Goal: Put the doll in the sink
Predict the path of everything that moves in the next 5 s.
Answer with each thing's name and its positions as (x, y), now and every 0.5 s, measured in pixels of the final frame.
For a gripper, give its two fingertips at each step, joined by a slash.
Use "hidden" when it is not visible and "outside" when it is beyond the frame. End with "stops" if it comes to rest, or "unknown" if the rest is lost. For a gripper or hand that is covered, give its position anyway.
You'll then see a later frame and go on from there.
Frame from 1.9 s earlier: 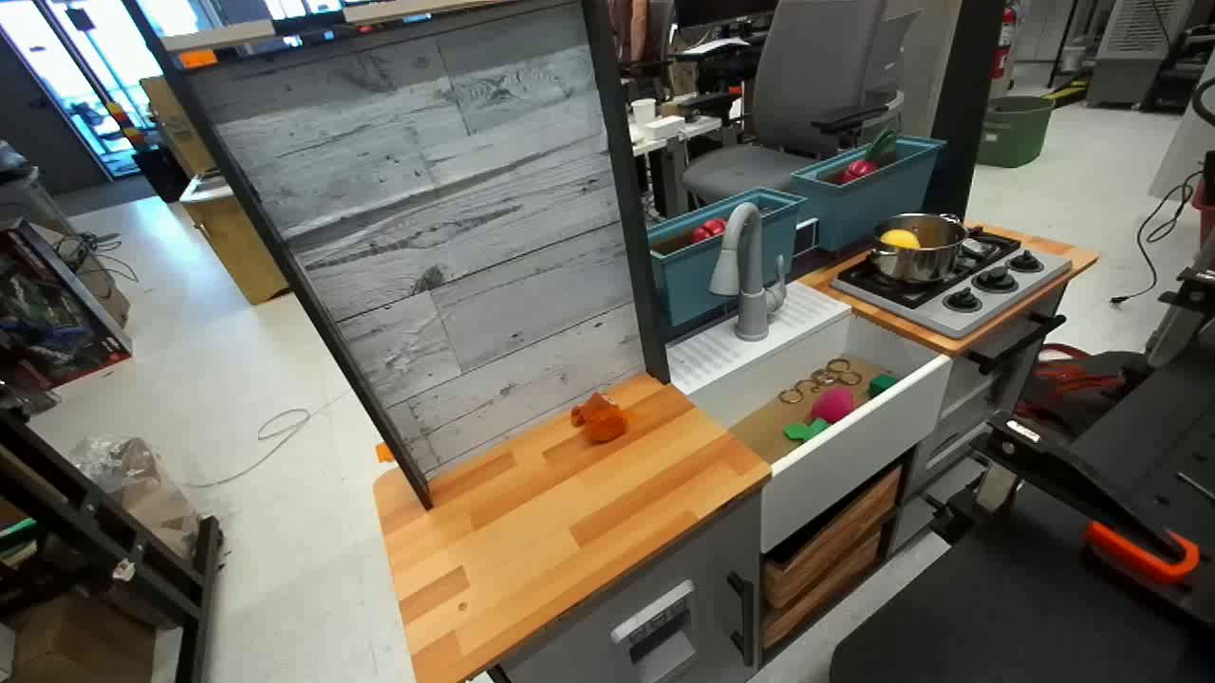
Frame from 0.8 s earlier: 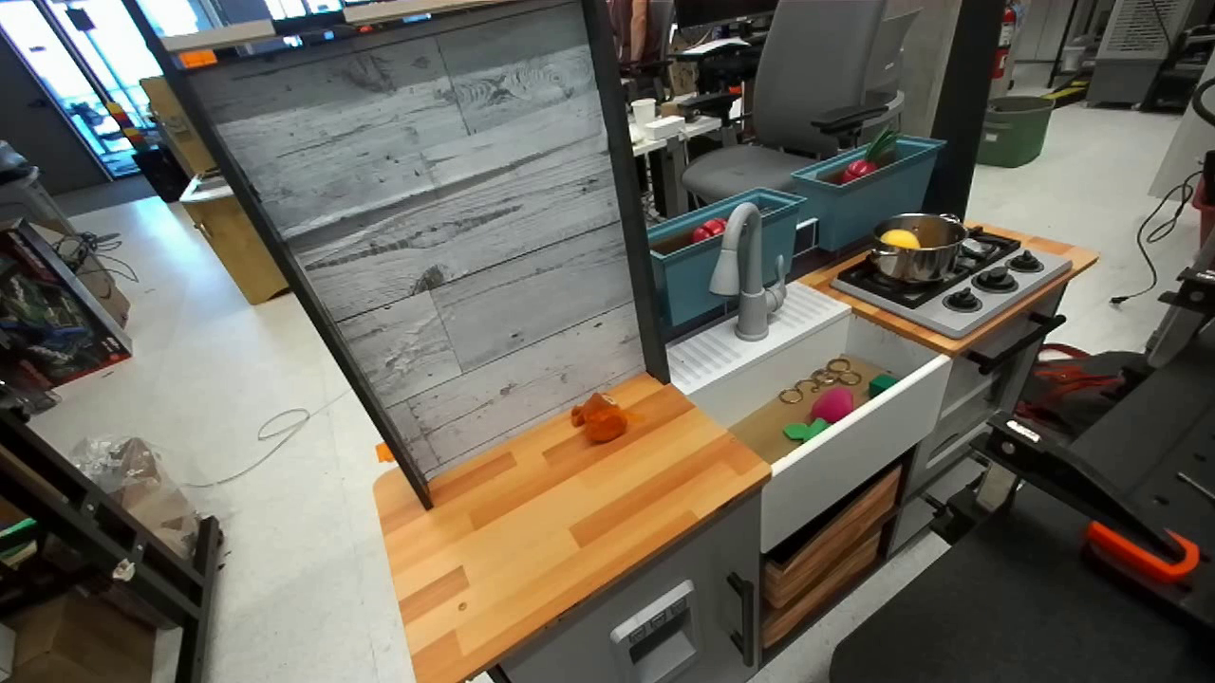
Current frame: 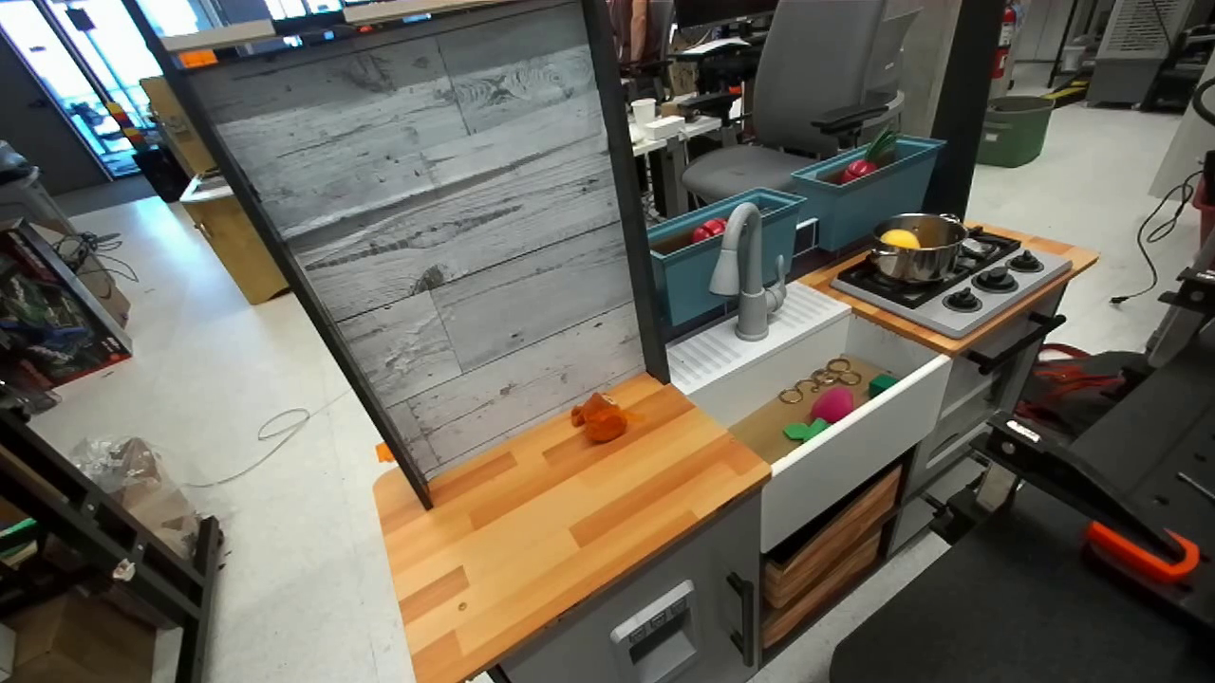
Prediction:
orange-brown plush doll: (600, 419) (600, 419) (600, 419) (600, 419) (600, 419) (600, 419) (600, 419) (600, 419) (594, 421) (617, 420) (680, 436)
gripper: outside outside outside (786, 200)/(704, 237) (722, 337)/(656, 376) (679, 364)/(617, 395) (640, 379)/(581, 409) (632, 414)/(581, 442) (607, 420)/(588, 430) (624, 422)/(616, 427) (690, 441)/(682, 445)

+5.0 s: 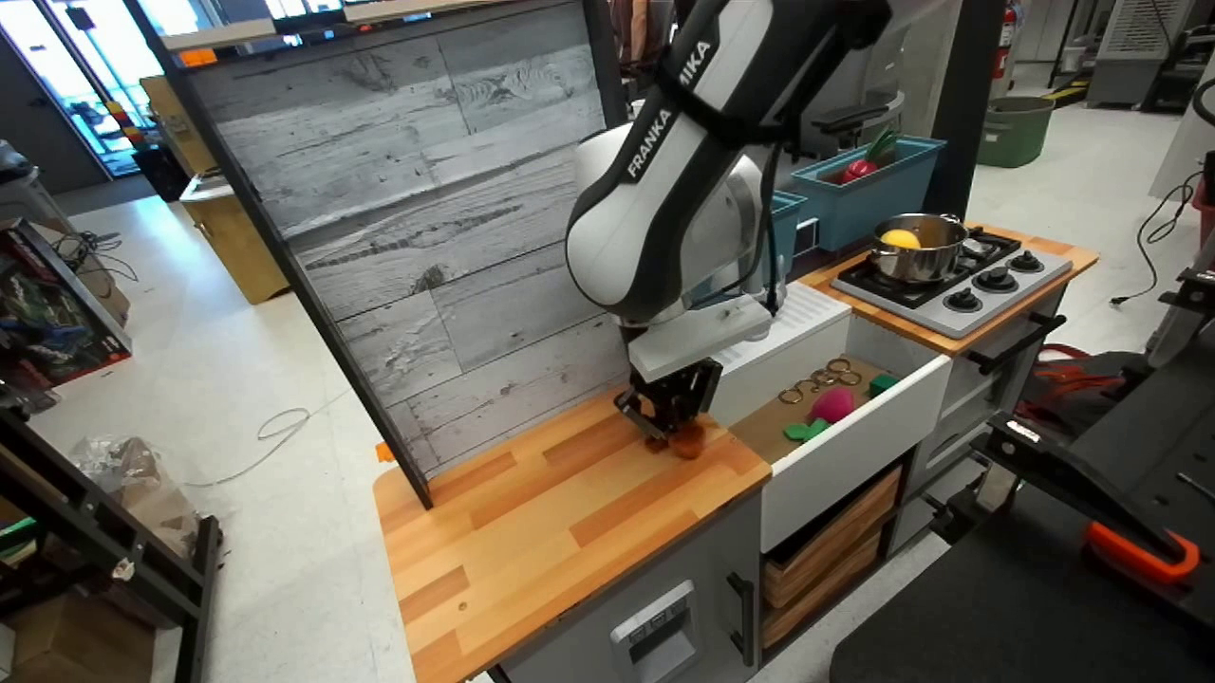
orange-brown plush doll: (680, 436) (741, 418) (794, 398) (799, 370) (798, 391) (790, 420) (776, 433) stops
gripper: (690, 441)/(682, 445) (781, 438)/(771, 441) (801, 404)/(791, 406) (808, 375)/(799, 377) (810, 395)/(801, 397) (801, 427)/(793, 429) (785, 437)/(777, 439) (790, 434)/(752, 448) (798, 424)/(743, 447) (816, 419)/(757, 442) (812, 395)/(743, 418)

